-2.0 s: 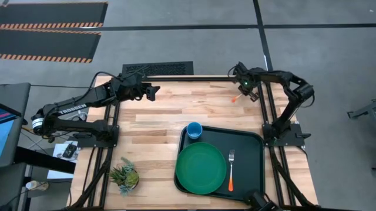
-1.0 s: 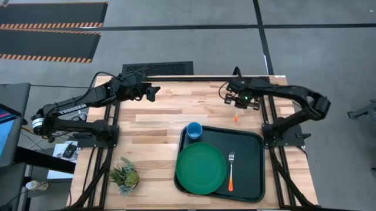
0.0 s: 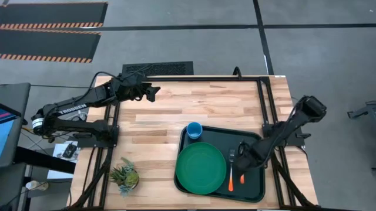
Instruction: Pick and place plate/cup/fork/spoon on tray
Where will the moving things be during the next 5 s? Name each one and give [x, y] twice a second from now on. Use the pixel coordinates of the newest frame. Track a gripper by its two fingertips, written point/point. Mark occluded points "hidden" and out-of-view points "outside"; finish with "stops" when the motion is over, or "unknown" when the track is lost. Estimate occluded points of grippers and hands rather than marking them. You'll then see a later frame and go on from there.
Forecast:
spoon with orange handle: [243, 165] [241, 171] [241, 173] stops
robot's left gripper: [152, 84]/[160, 87] [152, 84]/[160, 87] [152, 84]/[160, 87] [152, 84]/[160, 87] [152, 83]/[160, 86] [153, 85]/[160, 89] [157, 76]/[158, 85] [148, 80]/[148, 89] [148, 88]/[147, 96] [148, 95]/[148, 103] [147, 99]/[147, 105]
robot's right gripper: [243, 162]/[243, 162] [241, 169]/[242, 169] [241, 172]/[242, 172] [237, 173]/[242, 174] [240, 155]/[246, 155] [245, 101]/[248, 99] [259, 89]/[262, 86] [260, 99]/[261, 93] [248, 93]/[249, 89] [240, 105]/[241, 103] [245, 103]/[247, 100]

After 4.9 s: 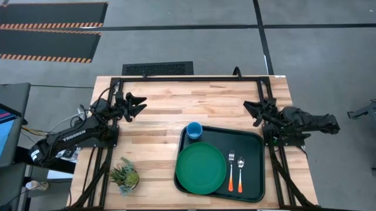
robot's left gripper: [147, 98]/[147, 105] [146, 98]/[148, 103] [148, 108]/[146, 116] [146, 120]/[144, 130] [148, 124]/[145, 134] [148, 123]/[146, 133] [147, 121]/[146, 131] stops
robot's right gripper: [243, 104]/[244, 101] [249, 101]/[251, 99] [247, 109]/[248, 106] [238, 115]/[238, 111] [235, 116]/[236, 113] [235, 126]/[234, 122] stops

